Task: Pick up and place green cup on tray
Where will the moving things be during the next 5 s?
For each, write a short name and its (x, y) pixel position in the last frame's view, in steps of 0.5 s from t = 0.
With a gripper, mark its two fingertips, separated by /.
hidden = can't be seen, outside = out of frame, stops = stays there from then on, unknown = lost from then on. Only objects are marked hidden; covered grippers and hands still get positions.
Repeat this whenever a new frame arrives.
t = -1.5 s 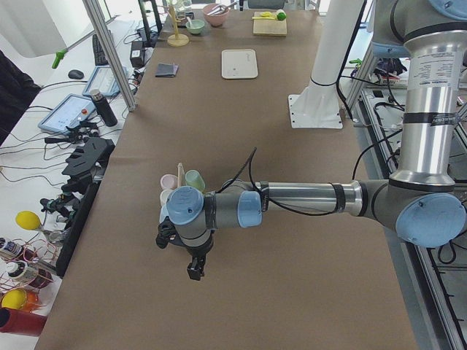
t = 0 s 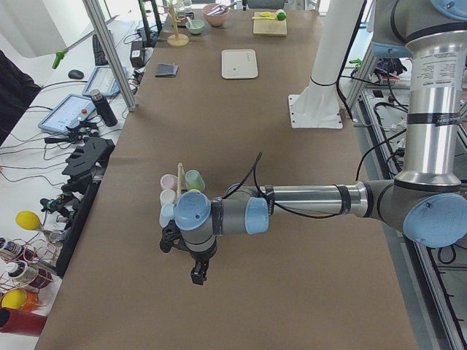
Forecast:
robot's left gripper: (204, 277)/(212, 250) (203, 276)/(211, 249) (194, 262)/(205, 236) (194, 236)/(207, 213) (202, 203)/(218, 186) (214, 179)/(233, 168) (211, 162)/(232, 159) (210, 151)/(230, 152) (213, 149)/(234, 154) (213, 158)/(233, 164) (212, 163)/(231, 172)
robot's right gripper: (245, 11)/(246, 5) (244, 11)/(246, 5) (235, 17)/(238, 12) (228, 30)/(229, 25) (227, 43)/(228, 38) (234, 50)/(234, 45) (238, 52)/(237, 48) (238, 53)/(238, 51) stops

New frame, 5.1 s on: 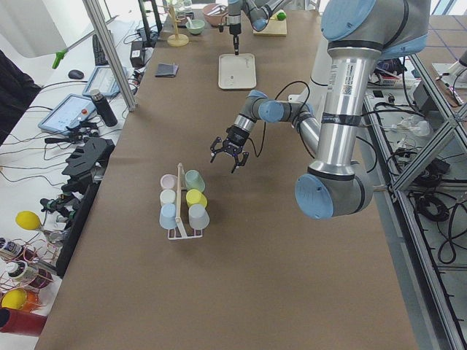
cream tray: (237, 71) (227, 86) (223, 99) (227, 108) (226, 109) stops
robot's left gripper: (212, 163)/(230, 173) (212, 164)/(229, 176) (207, 162)/(222, 176) (204, 168)/(219, 181) (202, 170)/(217, 184) (201, 172)/(214, 186) (200, 172)/(213, 186) (198, 170)/(210, 185) (197, 170)/(208, 186) (197, 174)/(208, 189) (196, 177)/(207, 192)
robot's right gripper: (236, 55)/(236, 55) (226, 69)/(226, 69) (225, 79)/(225, 79) (227, 87)/(227, 87) (223, 89)/(223, 89) (221, 88)/(221, 87) (218, 84)/(219, 79) (211, 61)/(211, 53) (212, 29)/(211, 20) (224, 9)/(224, 1) (234, 8)/(235, 2)

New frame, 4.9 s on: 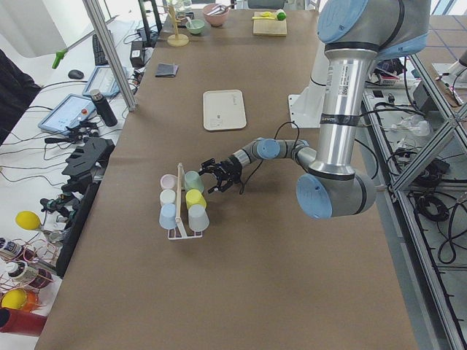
robot's left gripper: (196, 177)/(207, 192) (195, 176)/(206, 191) (193, 177)/(204, 192) (192, 177)/(203, 192) (190, 176)/(200, 192) (189, 177)/(199, 194) (188, 179)/(198, 194) (187, 181)/(195, 194) (187, 180)/(195, 192) (187, 175)/(194, 187) (186, 171)/(193, 183)
robot's right gripper: (233, 9)/(234, 2) (236, 8)/(237, 2) (236, 8)/(237, 2) (235, 8)/(237, 1) (232, 6)/outside (229, 5)/outside (226, 4)/outside (224, 6)/outside (223, 9)/(223, 2) (226, 7)/(229, 1) (240, 6)/(242, 0)

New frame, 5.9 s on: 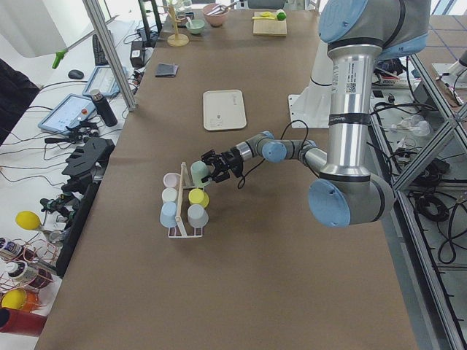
green cup: (201, 174) (205, 170) (206, 166) (205, 160) (204, 155) (206, 150) (211, 146) (215, 141) (218, 135) (220, 128) (222, 121)
robot's left gripper: (194, 169)/(201, 181) (201, 168)/(207, 179) (201, 162)/(207, 173) (197, 154)/(203, 166) (196, 147)/(202, 161) (200, 145)/(205, 159) (205, 139)/(211, 154) (207, 137)/(215, 151) (214, 138)/(224, 145) (215, 132)/(225, 136) (216, 121)/(226, 121)

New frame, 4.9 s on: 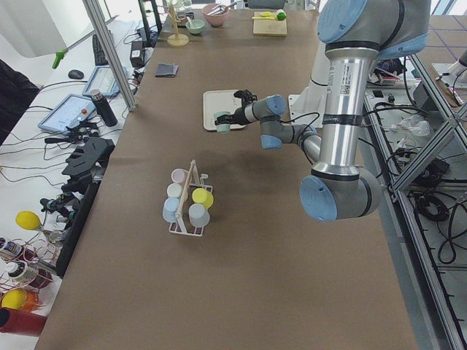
green cup: (223, 122) (220, 112) (218, 102) (218, 98) (218, 95) (218, 92) (218, 94) (219, 97) (221, 101) (222, 105) (223, 105)
robot's left gripper: (216, 123)/(226, 123) (214, 106)/(224, 104) (213, 103)/(223, 99) (213, 96)/(223, 92) (215, 91)/(225, 87) (214, 93)/(224, 88) (214, 98)/(224, 93) (214, 99)/(224, 94) (214, 99)/(224, 94) (217, 104)/(231, 98) (220, 99)/(234, 91)

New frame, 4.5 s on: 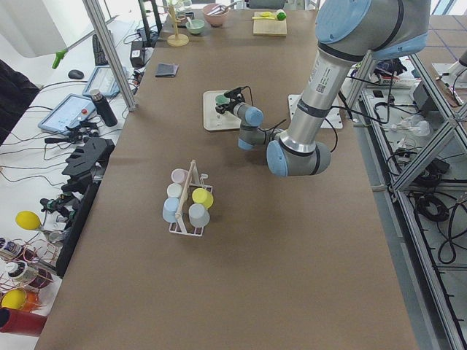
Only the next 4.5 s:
robot's left gripper: (217, 104)/(231, 98) (220, 98)/(234, 91) (211, 86)/(226, 79) (186, 76)/(201, 69) (186, 88)/(200, 80) (177, 122)/(188, 108) (166, 158)/(176, 140) (172, 213)/(178, 190) (180, 231)/(183, 206) (189, 249)/(195, 224)

